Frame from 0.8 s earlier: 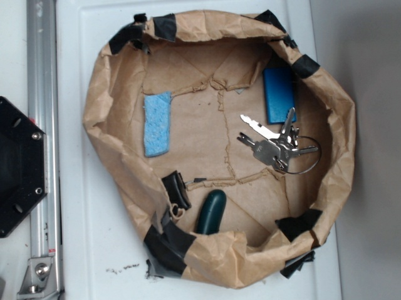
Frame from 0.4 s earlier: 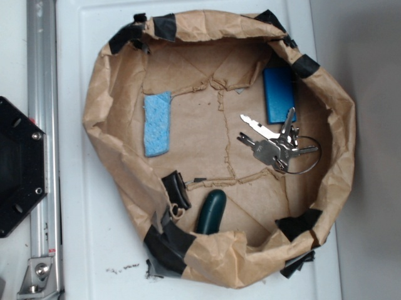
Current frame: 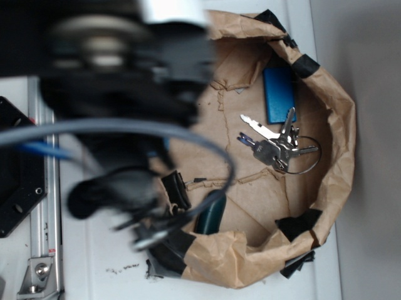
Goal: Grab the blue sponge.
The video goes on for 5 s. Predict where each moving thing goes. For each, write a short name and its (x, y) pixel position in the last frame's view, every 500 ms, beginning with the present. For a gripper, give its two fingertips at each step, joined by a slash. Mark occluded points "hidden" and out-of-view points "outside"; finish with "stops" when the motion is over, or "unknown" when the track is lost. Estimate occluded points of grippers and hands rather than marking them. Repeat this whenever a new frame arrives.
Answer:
blue sponge: (157, 124) (157, 124) (157, 124) (157, 124) (154, 124) (149, 125) (150, 127) (151, 129) (152, 129) hidden hidden
robot gripper: (103, 169)/(172, 167) (122, 145)/(188, 148) (140, 122)/(204, 129) (139, 113)/(200, 122) (128, 116)/(185, 124) (124, 116)/(175, 124) (131, 116)/(172, 123) (138, 116)/(169, 123) (143, 114)/(167, 121) (154, 102)/(180, 109) (172, 84)/(200, 91)

